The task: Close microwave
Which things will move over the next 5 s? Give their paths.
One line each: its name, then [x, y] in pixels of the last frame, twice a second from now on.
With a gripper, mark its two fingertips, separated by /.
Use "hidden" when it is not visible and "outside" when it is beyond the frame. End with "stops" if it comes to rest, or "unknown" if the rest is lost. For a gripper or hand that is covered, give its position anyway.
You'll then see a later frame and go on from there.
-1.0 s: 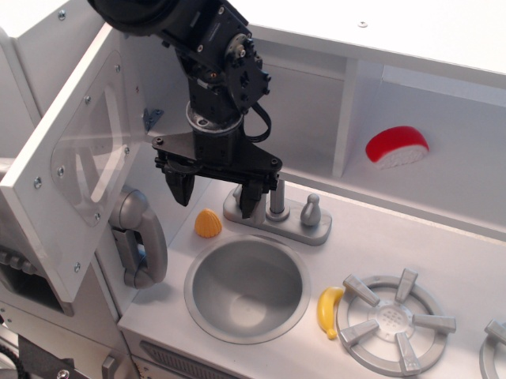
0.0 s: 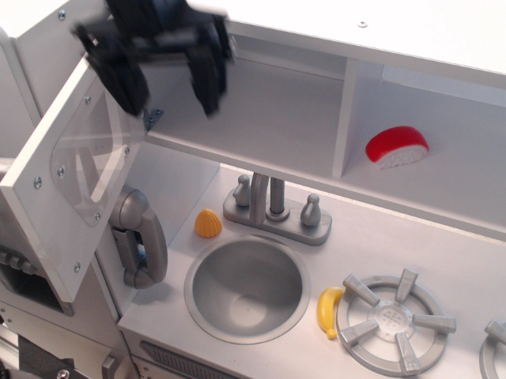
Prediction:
white microwave door: [85, 155] [85, 155] [85, 155] [92, 155] [126, 156] [156, 149] [172, 145] [172, 145] [187, 138] [206, 127] [225, 115]
black robot gripper: [136, 113]/[211, 114] [58, 103]/[118, 104] [0, 125]/[28, 135] [24, 141]/[99, 149] [96, 146]/[172, 152] [99, 139]/[177, 145] [63, 167]/[142, 181] [53, 212]/[126, 229] [92, 216]/[160, 231] [141, 185]/[208, 194] [190, 153]/[255, 157]

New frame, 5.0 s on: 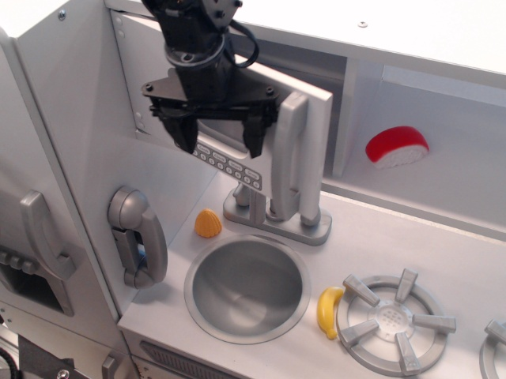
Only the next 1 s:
white microwave door: [225, 115] [232, 105] [235, 98]
black robot gripper: [190, 153]/[255, 157] [208, 138]/[272, 140] [221, 131]/[282, 130]

